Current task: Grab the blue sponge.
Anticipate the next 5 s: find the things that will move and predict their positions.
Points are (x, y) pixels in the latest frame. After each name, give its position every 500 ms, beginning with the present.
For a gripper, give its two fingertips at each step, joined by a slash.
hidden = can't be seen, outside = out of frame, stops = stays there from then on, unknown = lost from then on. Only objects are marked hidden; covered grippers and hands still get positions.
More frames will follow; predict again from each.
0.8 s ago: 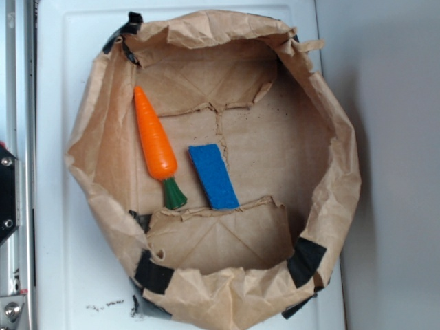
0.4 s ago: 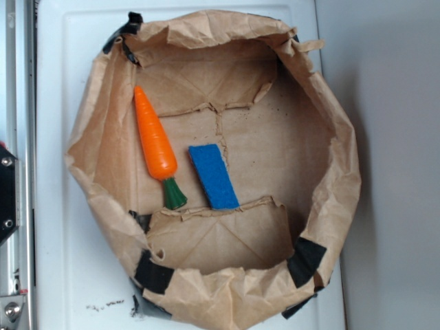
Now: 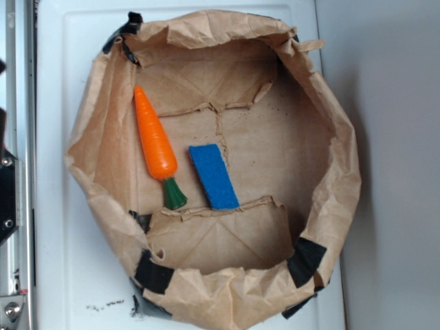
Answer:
black robot gripper: outside outside outside outside outside (241, 93)/(205, 174) (194, 112)/(150, 192) (198, 109)/(147, 190) (229, 108)/(181, 189) (276, 110)/(232, 186) (257, 115)/(214, 188)

